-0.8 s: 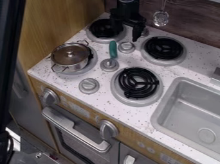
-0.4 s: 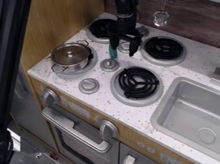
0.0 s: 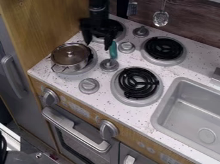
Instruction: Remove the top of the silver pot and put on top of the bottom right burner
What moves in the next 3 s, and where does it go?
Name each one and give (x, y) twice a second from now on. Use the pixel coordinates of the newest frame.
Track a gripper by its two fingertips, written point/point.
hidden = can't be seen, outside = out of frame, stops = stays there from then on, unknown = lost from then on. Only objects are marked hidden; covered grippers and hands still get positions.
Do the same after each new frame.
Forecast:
silver pot lid: (70, 54) (70, 54) (70, 54) (70, 55) (99, 37) (123, 61) (139, 75)
robot gripper: (88, 45)/(107, 50) (66, 51)/(85, 55) (64, 55)/(79, 58) (66, 57)/(74, 58) (95, 38)/(102, 40) (119, 62)/(126, 64) (135, 75)/(142, 77)

